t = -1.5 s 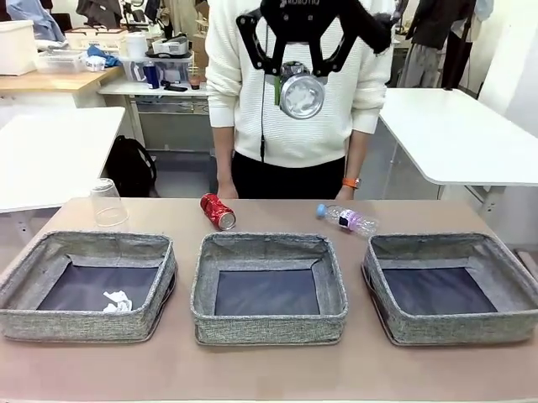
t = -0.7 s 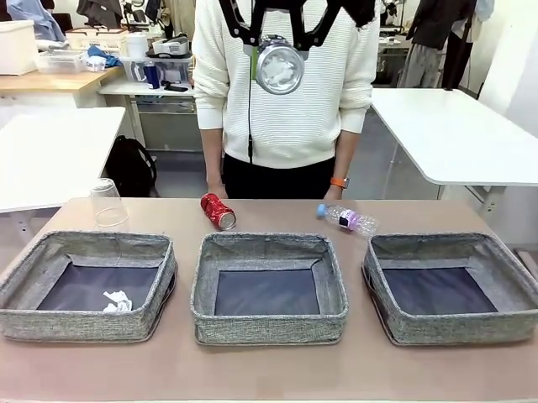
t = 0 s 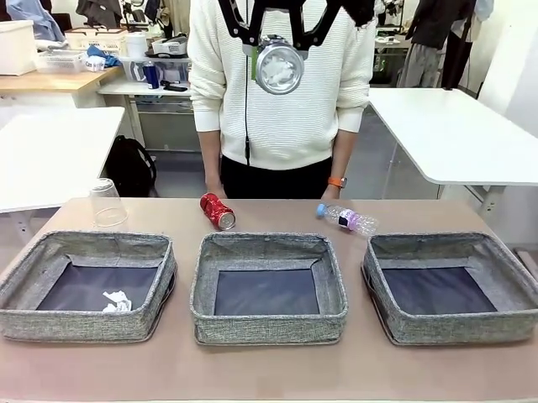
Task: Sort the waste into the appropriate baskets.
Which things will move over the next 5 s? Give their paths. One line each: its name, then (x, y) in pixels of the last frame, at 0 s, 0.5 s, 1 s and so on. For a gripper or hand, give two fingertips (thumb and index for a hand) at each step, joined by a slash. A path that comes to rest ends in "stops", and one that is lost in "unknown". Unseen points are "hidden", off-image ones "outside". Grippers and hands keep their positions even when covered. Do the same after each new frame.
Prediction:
black Pepsi can: (277, 65) (277, 65) (277, 65) (278, 65) (278, 65) (342, 103) (430, 223) (456, 259) (441, 269) (416, 290) (406, 281)
hand on the right: (321, 206)/(326, 216) (345, 185)/(359, 199) (368, 165)/(391, 181) (376, 173)/(409, 191) (378, 176)/(414, 195) (377, 176)/(413, 195) (377, 176)/(413, 193) stops
robot's right gripper: (289, 79)/(259, 75) (289, 79)/(259, 75) (289, 79)/(259, 75) (289, 79)/(259, 75) (289, 79)/(259, 75) (350, 115)/(321, 112) (432, 226)/(407, 222) (459, 265)/(436, 258) (455, 268)/(432, 259) (462, 268)/(425, 254) (464, 264)/(415, 243)

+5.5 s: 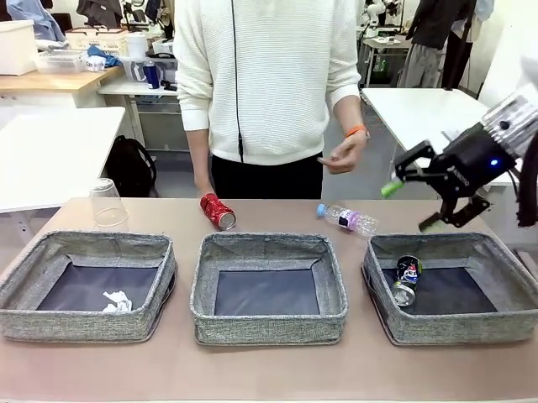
hand on the left: (214, 204)/(207, 214) (203, 205)/(195, 214) (203, 205)/(195, 214) (203, 204)/(195, 214) (217, 203)/(209, 213) (221, 203)/(213, 213) (209, 193)/(196, 201) (176, 171)/(150, 174) (162, 163)/(130, 164) stops
hand on the right: (330, 159)/(318, 160) (310, 200)/(315, 210) (304, 202)/(309, 212) (304, 202)/(309, 212) (311, 203)/(316, 213) (314, 205)/(319, 215) stops
robot's left gripper: outside outside outside outside outside outside outside outside outside outside (7, 102)/(18, 130)
robot's right gripper: (419, 226)/(385, 191) (420, 175)/(432, 118) (434, 168)/(439, 100) (436, 171)/(448, 106) stops

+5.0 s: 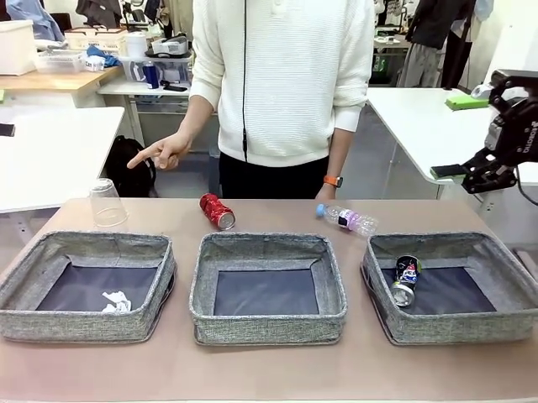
hand on the left: (161, 165)/(128, 166) (160, 165)/(127, 167) (159, 166)/(127, 169) (159, 167)/(126, 171) (159, 168)/(128, 172) (161, 169)/(129, 174) (161, 170)/(129, 175) stops
robot's left gripper: (7, 102)/(18, 130) (13, 104)/(23, 126) (34, 145)/(44, 141) (34, 151)/(43, 146) (43, 182)/(57, 165) (56, 197)/(68, 178) (80, 198)/(87, 181) (95, 206)/(103, 189) (106, 215)/(117, 199) (106, 219)/(119, 204) (115, 218)/(123, 207)

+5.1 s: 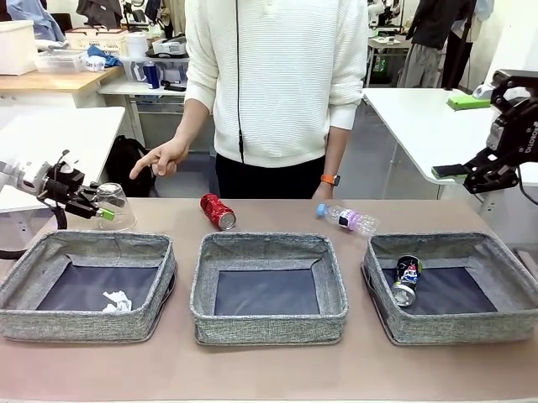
clear plastic cup: (115, 208) (119, 208) (114, 203) (83, 176) (59, 154) (77, 161) (77, 155) (133, 155) (203, 157) (242, 117) (257, 102)
hand on the left: (161, 173)/(131, 178) (160, 173)/(130, 178) (160, 173)/(130, 178) (176, 182)/(152, 181) (198, 198)/(185, 193) (196, 203)/(190, 213) (199, 204)/(191, 213) (205, 204)/(197, 213) (217, 204)/(209, 213) (225, 203)/(217, 213) (227, 204)/(219, 214)
hand on the right: (313, 206)/(318, 216) (311, 205)/(316, 215) (310, 204)/(315, 214) (305, 204)/(310, 214) (298, 203)/(303, 213) (297, 201)/(302, 212) (297, 201)/(303, 212) (303, 202)/(308, 212) (312, 204)/(317, 214) (320, 205)/(325, 215) (322, 207)/(327, 217)
robot's left gripper: (115, 217)/(123, 207) (121, 212)/(123, 210) (119, 209)/(120, 209) (93, 180)/(93, 179) (51, 153)/(51, 153) (80, 166)/(80, 166) (78, 160)/(78, 160) (129, 158)/(129, 158) (216, 161)/(215, 161) (244, 114)/(243, 114) (275, 93)/(274, 93)

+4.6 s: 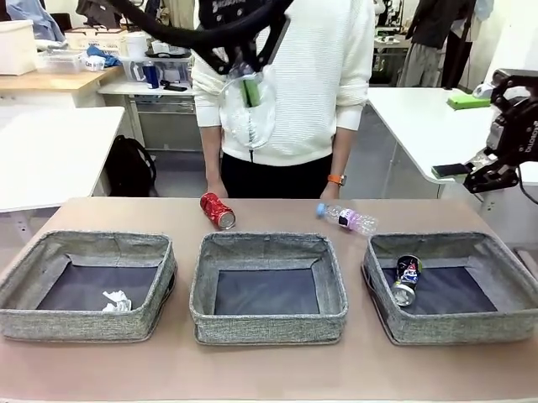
clear plastic cup: (248, 107) (259, 101) (268, 97) (268, 97) (268, 97) (268, 97) (268, 97) (269, 99) (241, 178) (246, 242) (251, 242)
hand on the left: (226, 203)/(219, 213) (227, 204)/(219, 214) (227, 204)/(219, 214) (226, 203)/(219, 214) (230, 196)/(225, 206) (250, 178)/(252, 188) (275, 188)/(257, 207) stops
robot's left gripper: (252, 108)/(252, 108) (275, 94)/(274, 94) (275, 96)/(274, 96) (275, 96)/(274, 96) (275, 96)/(274, 96) (275, 96)/(274, 96) (275, 96)/(274, 96) (274, 97)/(274, 98) (246, 169)/(246, 169) (248, 238)/(248, 238) (265, 232)/(248, 235)

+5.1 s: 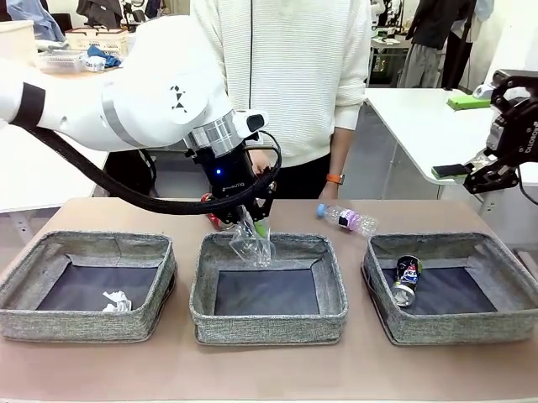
clear plastic cup: (251, 242) (267, 255) (282, 268) (291, 275) stops
hand on the left: (272, 187)/(255, 206) (259, 186)/(243, 198) (246, 185)/(232, 190) (226, 191)/(216, 195) (206, 202)/(199, 212) (208, 203)/(200, 213) (217, 200)/(212, 209) (229, 191)/(230, 199) (240, 173)/(232, 186) (246, 160)/(222, 179) (246, 160)/(221, 180)
hand on the right: (319, 205)/(324, 215) (314, 204)/(319, 214) (308, 204)/(313, 214) (302, 203)/(307, 213) (299, 203)/(304, 213) (305, 204)/(310, 214) (312, 205)/(317, 215) (319, 205)/(324, 216) stops
robot's left gripper: (274, 228)/(237, 233) (272, 230)/(241, 234) (280, 227)/(236, 234) (235, 156)/(208, 185) (105, 88)/(105, 138) (79, 83)/(87, 137) (81, 77)/(88, 132) (81, 78)/(88, 132) (81, 78)/(88, 132) (80, 78)/(88, 132) (85, 81)/(89, 134)

